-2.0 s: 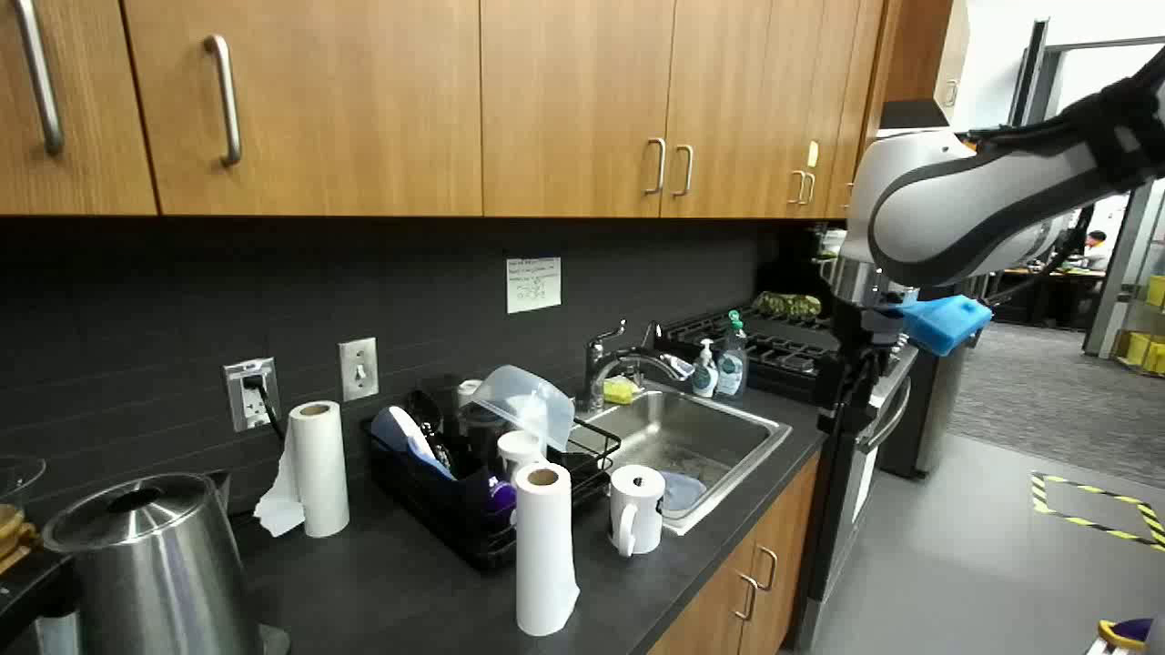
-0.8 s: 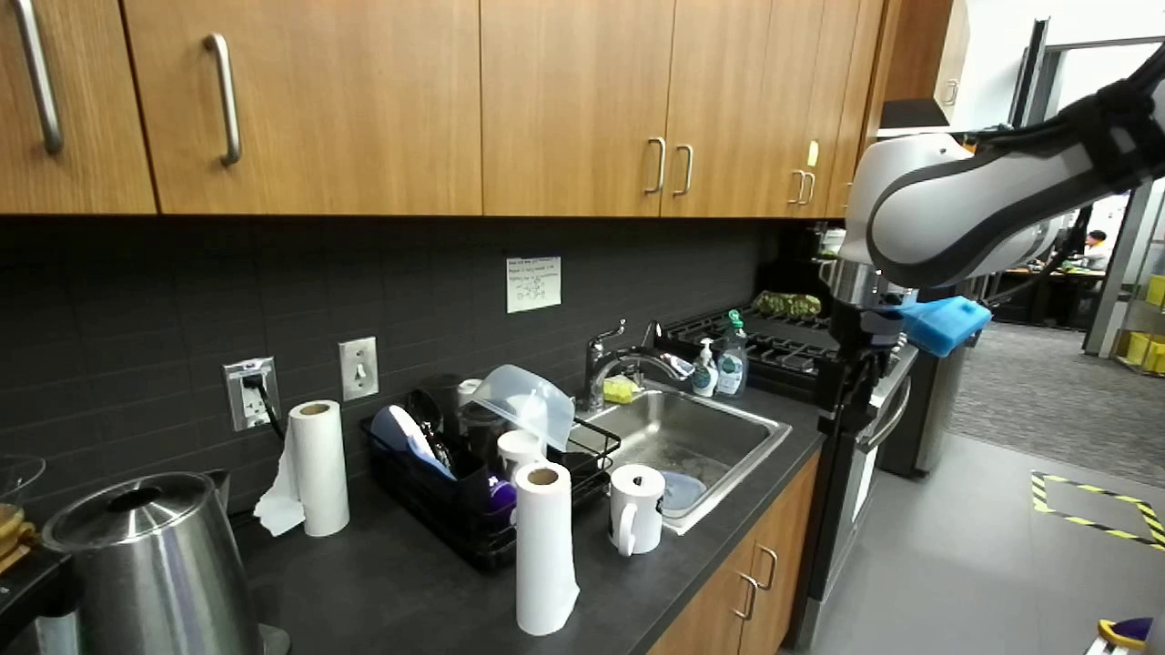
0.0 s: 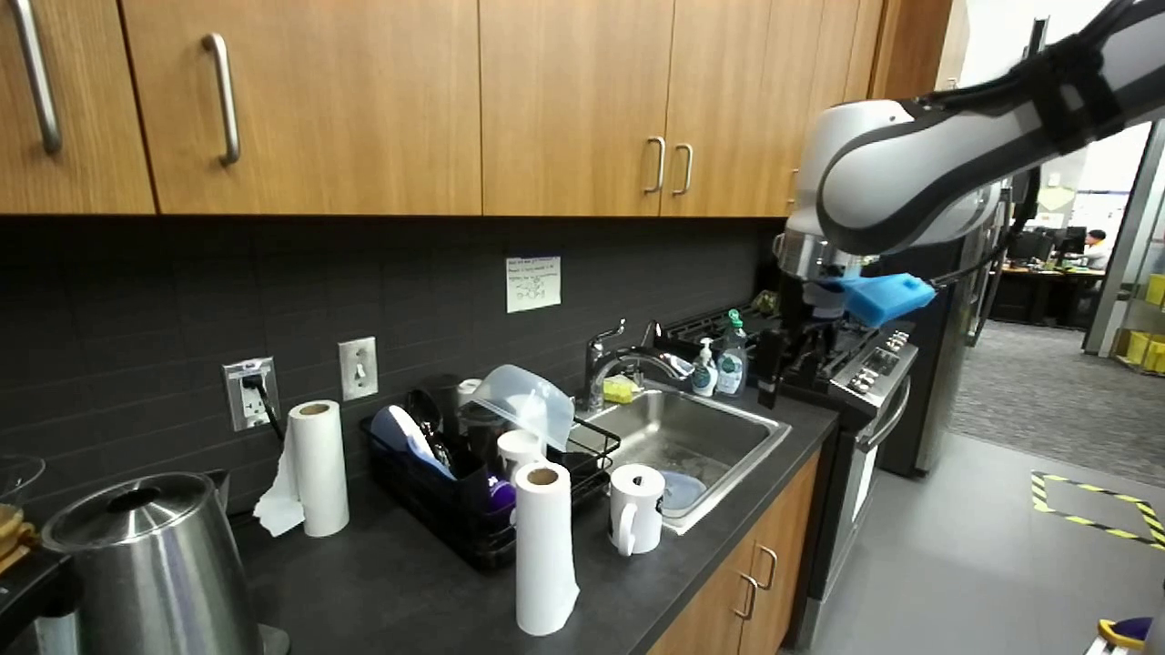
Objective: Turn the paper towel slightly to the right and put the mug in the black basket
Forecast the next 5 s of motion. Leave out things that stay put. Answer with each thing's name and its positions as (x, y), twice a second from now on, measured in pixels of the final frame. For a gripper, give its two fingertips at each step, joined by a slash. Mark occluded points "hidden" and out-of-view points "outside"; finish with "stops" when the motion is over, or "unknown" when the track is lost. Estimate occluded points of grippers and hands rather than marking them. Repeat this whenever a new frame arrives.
gripper: (802, 390)/(766, 408) (701, 371)/(660, 393) (690, 395)/(639, 413) (658, 419)/(596, 423) (644, 424)/(575, 422) (621, 464)/(554, 461) (633, 466)/(568, 462) (649, 470)/(584, 467) (667, 456)/(599, 453) (668, 441)/(600, 436) (666, 466)/(603, 465)

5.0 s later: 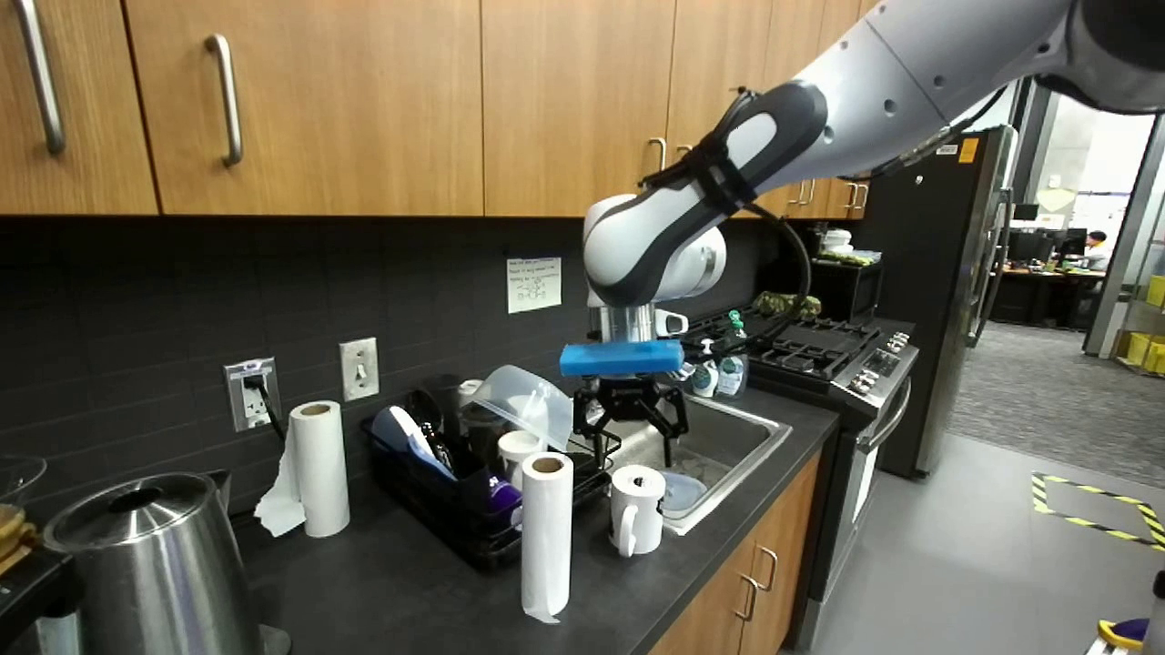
white mug: (635, 509) (635, 509) (635, 509) (635, 509) (635, 509) (635, 509) (633, 509) (630, 506) (639, 493) (661, 448) (652, 393)
gripper: (666, 466)/(603, 465) (653, 488)/(595, 489) (652, 496)/(596, 499) (668, 509)/(611, 515) (666, 520)/(609, 524) (651, 516)/(598, 518) (637, 520)/(614, 521) (635, 518)/(623, 518) (645, 508)/(633, 509) (672, 455)/(659, 457) (672, 399)/(659, 401)

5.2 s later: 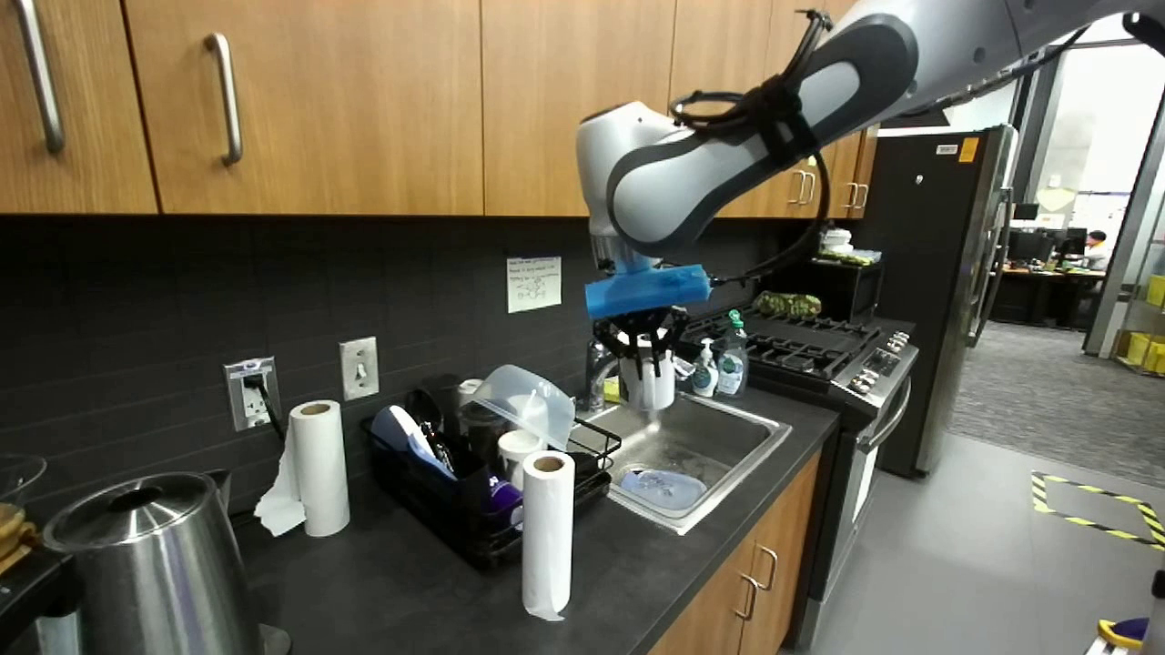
white mug: (648, 371) (588, 353) (567, 384) (570, 387) (566, 367) (556, 389) (559, 408) (562, 426) (565, 439) stops
gripper: (658, 377)/(645, 379) (600, 352)/(587, 354) (580, 386)/(567, 389) (583, 382)/(572, 386) (578, 356)/(567, 360) (567, 389)/(556, 393) (589, 399)/(579, 404) (591, 423)/(581, 427) (577, 443)/(567, 447) (579, 436)/(549, 447) (601, 400)/(553, 418)

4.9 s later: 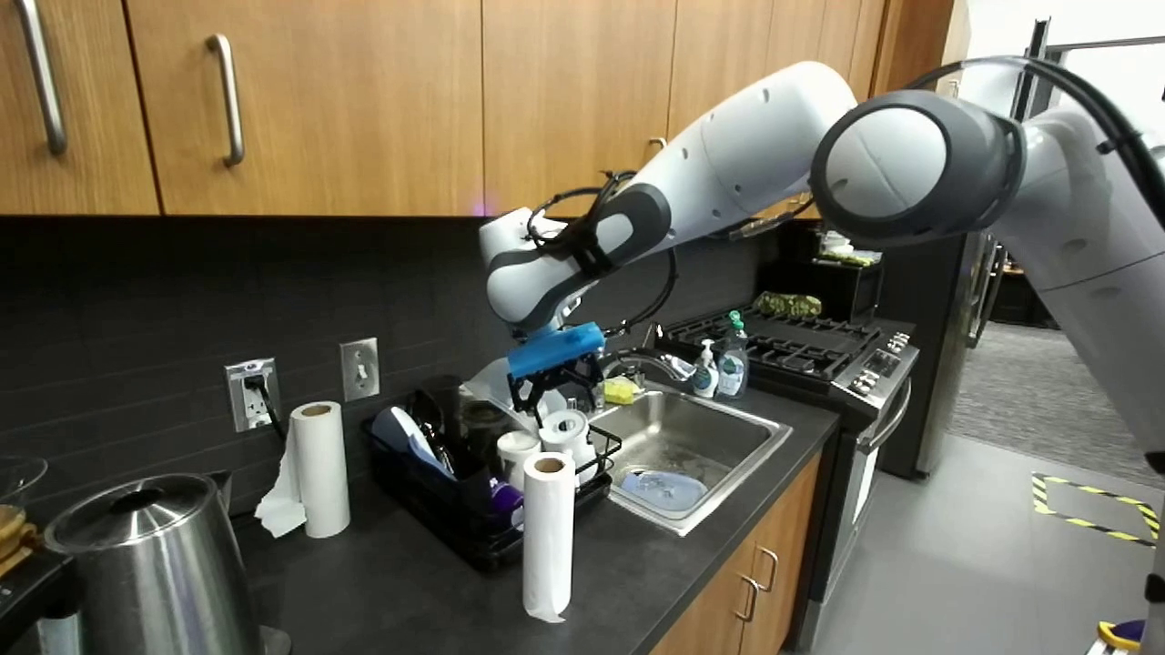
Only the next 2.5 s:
gripper: (592, 407)/(546, 424) (619, 378)/(568, 394) (632, 378)/(577, 394) (655, 425)/(592, 442) (756, 485)/(692, 508) (825, 518)/(762, 542)

